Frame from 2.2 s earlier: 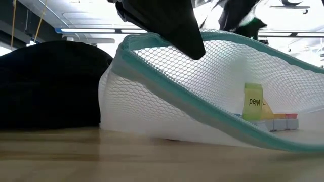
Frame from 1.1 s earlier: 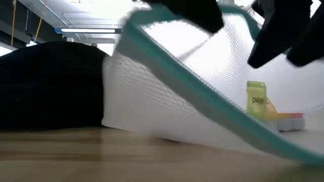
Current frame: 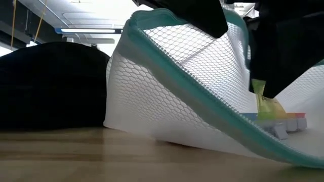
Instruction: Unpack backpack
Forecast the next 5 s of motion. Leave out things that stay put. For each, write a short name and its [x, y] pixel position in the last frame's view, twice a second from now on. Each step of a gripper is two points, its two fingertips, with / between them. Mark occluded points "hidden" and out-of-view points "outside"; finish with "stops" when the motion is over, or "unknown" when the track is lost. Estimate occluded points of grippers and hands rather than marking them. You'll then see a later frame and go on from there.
white mesh bag with teal zipper: [220, 92] [220, 83] [223, 72] [220, 74] [211, 81] [208, 82] [208, 82] [207, 83] [204, 85] [202, 86] [201, 86]
rainbow weekly pill organizer: [268, 117] [276, 99] [273, 8] hidden [281, 18] hidden hidden hidden hidden hidden hidden
robot's left gripper: [224, 32]/[224, 32] [202, 43]/[202, 43] [198, 31]/[198, 31] [191, 25]/[191, 25] [169, 38]/[169, 38] [169, 37]/[169, 37] [169, 37]/[169, 37] [168, 40]/[168, 40] [167, 42]/[167, 42] [164, 45]/[164, 45] [164, 46]/[164, 46]
robot's right gripper: [262, 105]/[251, 100] [283, 87]/[283, 87] outside outside [249, 65]/[249, 65] [226, 86]/[226, 86] [216, 93]/[219, 92] [253, 62]/[247, 61] [288, 66]/[283, 64] [265, 108]/[265, 99] [261, 125]/[264, 117]

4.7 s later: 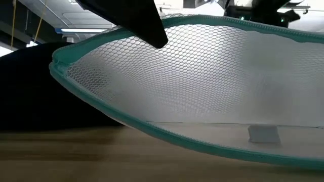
white mesh bag with teal zipper: [201, 86] [201, 86] [202, 86] [212, 85] [219, 81] [222, 74] [220, 81] [215, 82] [213, 81] [212, 81] [211, 83]
rainbow weekly pill organizer: hidden hidden [263, 3] hidden hidden [238, 51] [268, 110] [286, 126] [275, 123] [243, 113] [217, 107]
robot's left gripper: [164, 46]/[164, 46] [164, 46]/[164, 46] [164, 47]/[164, 47] [173, 44]/[173, 44] [198, 32]/[198, 32] [216, 22]/[216, 22] [216, 22]/[216, 22] [207, 30]/[207, 30] stops
robot's right gripper: [259, 115]/[259, 109] [264, 128]/[266, 123] [287, 89]/[281, 89] outside outside outside [292, 89]/[272, 104] outside outside outside/[314, 108] outside/[310, 123]

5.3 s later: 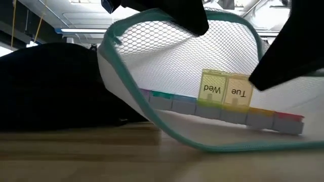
white mesh bag with teal zipper: [211, 85] [209, 85] [209, 82] [207, 84] [204, 86] [197, 87] [178, 91] [182, 89] [183, 90] stops
rainbow weekly pill organizer: [215, 107] [233, 105] [229, 108] [231, 110] [214, 110] [215, 117] [196, 123] [201, 122] stops
robot's left gripper: [204, 32]/[204, 32] [204, 32]/[204, 32] [202, 33]/[202, 33] [202, 33]/[202, 33] [200, 36]/[200, 36] [199, 36]/[199, 36] [195, 29]/[195, 29] [174, 9]/[174, 9] [172, 52]/[172, 52] [167, 60]/[167, 60] [169, 64]/[169, 64]
robot's right gripper: [250, 96]/[256, 96] outside/[272, 111] [234, 35]/[229, 42] outside [258, 109]/[252, 101] [232, 128]/[234, 117] [225, 103]/[228, 98] outside [255, 41]/[246, 35] [253, 88]/[251, 86] [241, 88]/[240, 88]

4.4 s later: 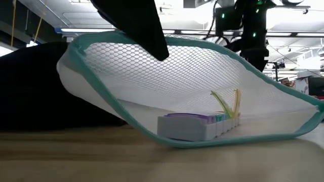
white mesh bag with teal zipper: [181, 92] [184, 92] [186, 92] [184, 91] [177, 89] [167, 86] [168, 86] [169, 86] [169, 86] [174, 87] [178, 88]
rainbow weekly pill organizer: [201, 124] [202, 123] [204, 123] [204, 125] [205, 126] [207, 128] [207, 128] [208, 128] [209, 128] [212, 128] [214, 128]
robot's left gripper: [166, 59]/[166, 59] [169, 63]/[169, 63] [173, 62]/[173, 62] [168, 57]/[168, 57] [161, 51]/[161, 51] [157, 43]/[157, 43] [157, 43]/[157, 43] [157, 43]/[157, 43] [156, 42]/[156, 42] [159, 43]/[159, 43] [162, 45]/[162, 45]
robot's right gripper: [253, 86]/[252, 83] [247, 89]/[246, 88] [241, 104]/[242, 100] [243, 113]/[245, 108] [238, 113]/[241, 109] [227, 113]/[231, 111] [239, 111]/[239, 111] [308, 87]/[295, 91] [311, 89]/[297, 86] [288, 116]/[286, 108] [289, 123]/[288, 117]

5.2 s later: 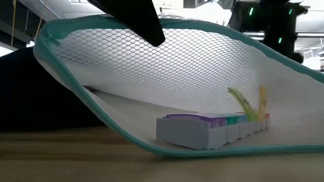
white mesh bag with teal zipper: [180, 88] [186, 89] [186, 89] [185, 89] [185, 89] [199, 90] [213, 93] [198, 94] [190, 93] [195, 91] [196, 91]
rainbow weekly pill organizer: [214, 127] [216, 126] [216, 126] [215, 126] [215, 126] [223, 125] [225, 123] [211, 124] [205, 124] [211, 124] [212, 124]
round brown patterned tin: hidden hidden hidden hidden hidden [312, 36] [256, 40] [170, 92] [159, 116] [163, 116] [164, 116]
robot's left gripper: [163, 46]/[163, 46] [166, 49]/[166, 49] [166, 50]/[166, 50] [166, 50]/[166, 50] [164, 49]/[164, 49] [173, 50]/[173, 50] [186, 53]/[186, 53] [173, 49]/[173, 49] [168, 51]/[168, 51] stops
robot's right gripper: [274, 107]/[273, 107] [243, 84]/[243, 84] [229, 101]/[234, 101] [232, 118]/[236, 115] [258, 110]/[253, 112] outside [217, 65]/[205, 74] [160, 83]/[167, 87] [165, 69]/[171, 74] [207, 38]/[186, 55] [210, 18]/[193, 34]

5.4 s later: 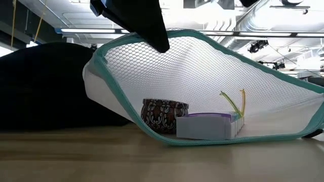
white mesh bag with teal zipper: [196, 91] [194, 92] [193, 92] [193, 92] [191, 92] [191, 92] [192, 92] [193, 93] [191, 97] [193, 98] [194, 98]
robot's left gripper: [167, 51]/[167, 51] [163, 51]/[163, 51] [160, 51]/[160, 51] [159, 51]/[159, 51] [159, 51]/[159, 51] [160, 52]/[160, 52] [159, 52]/[159, 52] [159, 54]/[159, 54] [158, 64]/[158, 64] [160, 66]/[160, 66] [166, 66]/[166, 66]
robot's right gripper: outside/[215, 2] [202, 52]/[191, 59] [173, 81]/[172, 82] [177, 93]/[175, 93] [238, 154]/[233, 151] [172, 122]/[172, 122] [252, 8]/[252, 8] [258, 67]/[255, 63] [268, 103]/[256, 98] [260, 111]/[248, 106] [265, 119]/[257, 115]

